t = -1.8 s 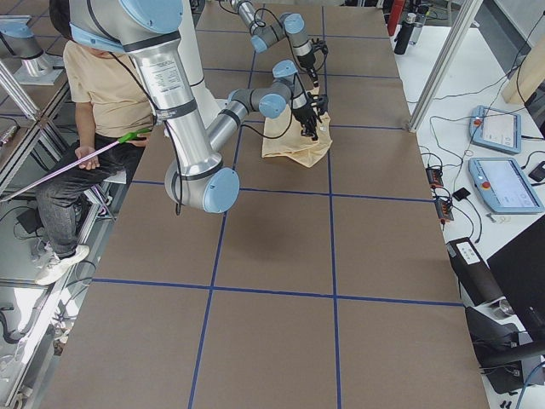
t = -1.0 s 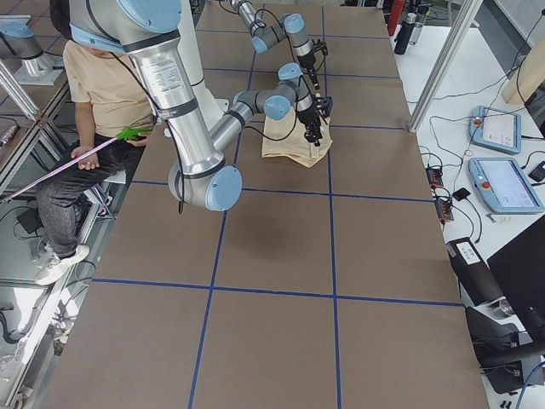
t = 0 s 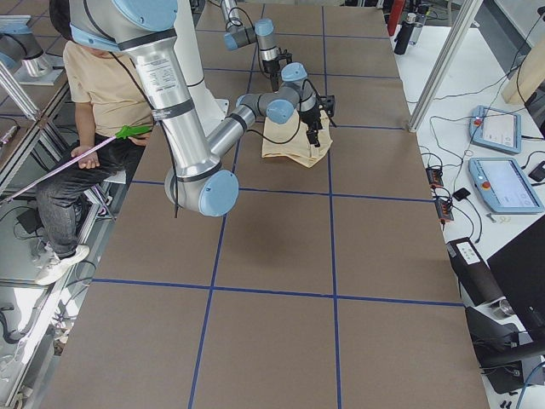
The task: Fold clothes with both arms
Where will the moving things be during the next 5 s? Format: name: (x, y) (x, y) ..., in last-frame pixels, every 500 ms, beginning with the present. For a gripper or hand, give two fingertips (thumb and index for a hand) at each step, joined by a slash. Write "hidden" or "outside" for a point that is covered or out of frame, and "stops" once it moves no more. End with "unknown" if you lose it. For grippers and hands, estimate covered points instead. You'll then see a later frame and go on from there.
pale yellow shirt: (297, 128) (297, 128) (297, 128) (298, 125) (299, 120) (306, 113) (321, 104) (324, 105) stops
hand (person's right) on the left: (95, 155)/(97, 165) (97, 156)/(101, 165) (99, 157)/(105, 164) (100, 145)/(104, 151) (101, 121)/(100, 127) (103, 97)/(98, 105) (108, 80)/(102, 91) (114, 82)/(107, 92) stops
robot's left gripper: (278, 92)/(278, 99) (272, 97)/(272, 104) (272, 99)/(272, 104) (273, 101)/(273, 102) (283, 95)/(283, 95) (316, 81)/(316, 81) (352, 82)/(352, 82) (364, 75)/(364, 78) (360, 58)/(357, 69) stops
robot's right gripper: (320, 130)/(318, 146) (320, 130)/(318, 146) (320, 130)/(318, 146) (320, 130)/(318, 146) (320, 130)/(318, 146) (320, 130)/(318, 146) (320, 131)/(317, 147) (320, 127)/(318, 143) (321, 113)/(316, 128) (311, 111)/(306, 123) (307, 118)/(303, 126)

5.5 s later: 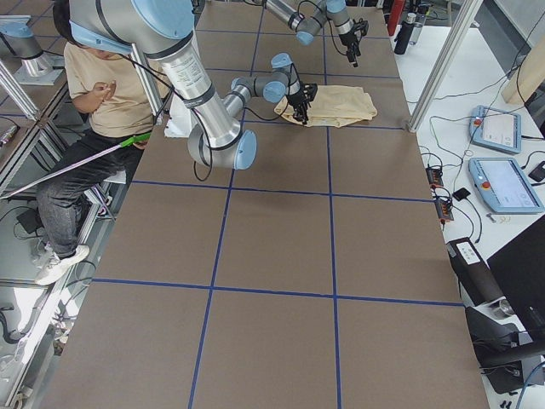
pale yellow shirt: (326, 106) (324, 108) (319, 112) (312, 118) stops
robot's right gripper: (306, 121)/(305, 125) (305, 123)/(305, 123) (292, 131)/(292, 131) (285, 130)/(284, 133) (296, 115)/(294, 127) (303, 117)/(301, 127) (303, 124)/(302, 133) (303, 126)/(302, 134) (303, 133)/(304, 139) (299, 146)/(301, 153) (297, 125)/(298, 136)

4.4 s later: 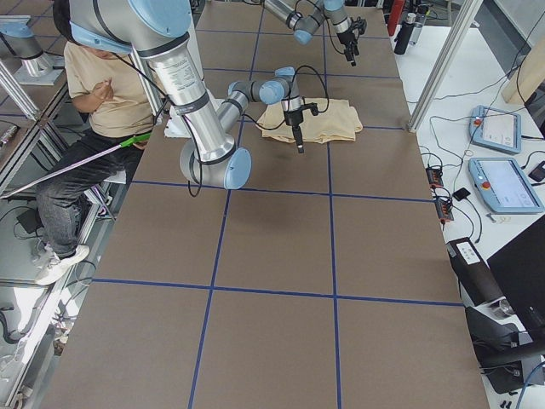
robot's left gripper: (358, 57)/(354, 67) (358, 56)/(355, 66) (336, 63)/(334, 69) (298, 85)/(298, 89) (281, 96)/(282, 100) (279, 97)/(280, 102) (275, 97)/(275, 102) (272, 98)/(273, 103) stops
robot's right gripper: (299, 146)/(301, 153) (298, 129)/(299, 139) (294, 117)/(293, 131) (293, 117)/(292, 132) (293, 117)/(292, 132) (293, 118)/(291, 132) (293, 118)/(292, 132) (293, 118)/(292, 132) (293, 118)/(292, 132) (293, 118)/(291, 133) (289, 119)/(287, 133)

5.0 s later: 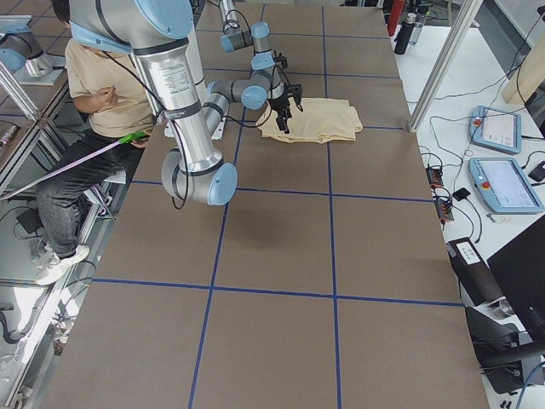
hand (person's right) on the left: (113, 87)/(114, 96) (107, 110)/(109, 119) (101, 133)/(105, 141) (96, 156)/(100, 163) stops
robot's right gripper: (289, 119)/(287, 133) (284, 124)/(281, 138) (283, 131)/(281, 140) (283, 133)/(281, 141) (283, 135)/(282, 140) (282, 135)/(281, 138) stops

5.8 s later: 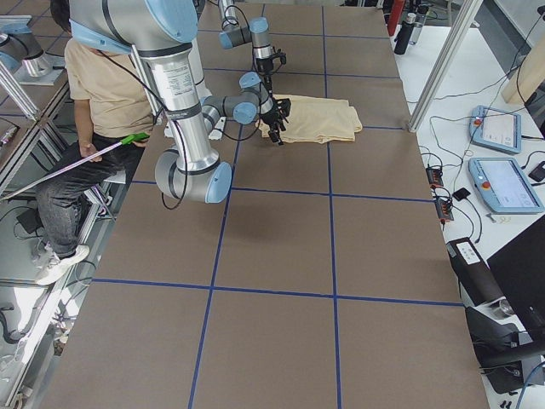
pale yellow shirt: (309, 118) (309, 118) (309, 118) (308, 118) (303, 117) (298, 116) (297, 116) (298, 117) (300, 118) (305, 119) (307, 119)
robot's left gripper: (271, 99)/(271, 99) (271, 99)/(271, 99) (271, 99)/(271, 99) (271, 99)/(271, 99) (271, 98)/(271, 98) (266, 91)/(266, 92) (247, 79)/(247, 79) (263, 79)/(263, 79) (300, 80)/(300, 80) (314, 85)/(314, 85) (317, 88)/(317, 91)
robot's right gripper: (284, 131)/(281, 145) (284, 134)/(283, 141) (284, 136)/(283, 141) (284, 137)/(283, 140) (283, 137)/(283, 137) (274, 128)/(274, 128) (257, 118)/(257, 118) (268, 118)/(268, 118) (294, 121)/(294, 121) (314, 126)/(314, 126) (322, 128)/(322, 131)

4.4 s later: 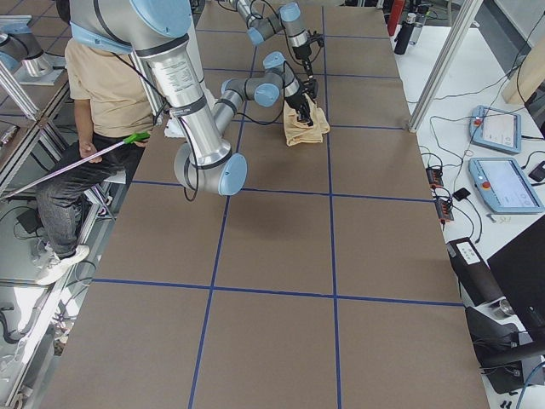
green-handled reacher stick: (75, 164) (75, 164) (75, 163) (75, 162) (75, 162) (75, 161) (73, 165) (70, 174) (69, 206) (76, 238) (89, 247)
hand (person's right) on the left: (96, 153)/(101, 161) (96, 153)/(101, 161) (96, 152)/(101, 161) (96, 152)/(101, 160) (96, 152)/(101, 160) (96, 152)/(101, 159) (95, 152)/(100, 160) (92, 153)/(96, 162) (84, 171)/(87, 182) (72, 204)/(73, 213) (62, 233)/(59, 240)
hand (person's left) on the right: (141, 135)/(135, 143) (141, 135)/(135, 143) (141, 134)/(134, 142) (141, 134)/(134, 141) (141, 134)/(134, 141) (141, 134)/(134, 141) (137, 130)/(128, 140) (129, 123)/(117, 137) (111, 134)/(104, 151) (99, 153)/(99, 171) (101, 167)/(104, 182)
robot's left gripper: (313, 83)/(313, 84) (316, 89)/(317, 90) (320, 79)/(320, 86) (321, 73)/(319, 82) (321, 73)/(319, 81) (322, 72)/(320, 81) (322, 72)/(320, 80) (322, 72)/(320, 80) (321, 61)/(317, 69) (326, 21)/(319, 31) outside
robot's right gripper: (311, 126)/(311, 126) (321, 130)/(321, 132) (322, 112)/(320, 124) (307, 104)/(305, 117) (298, 110)/(297, 118) (303, 114)/(303, 114) (321, 116)/(321, 116) (341, 117)/(342, 123) (346, 109)/(348, 123) (351, 132)/(355, 149) (345, 185)/(353, 208)

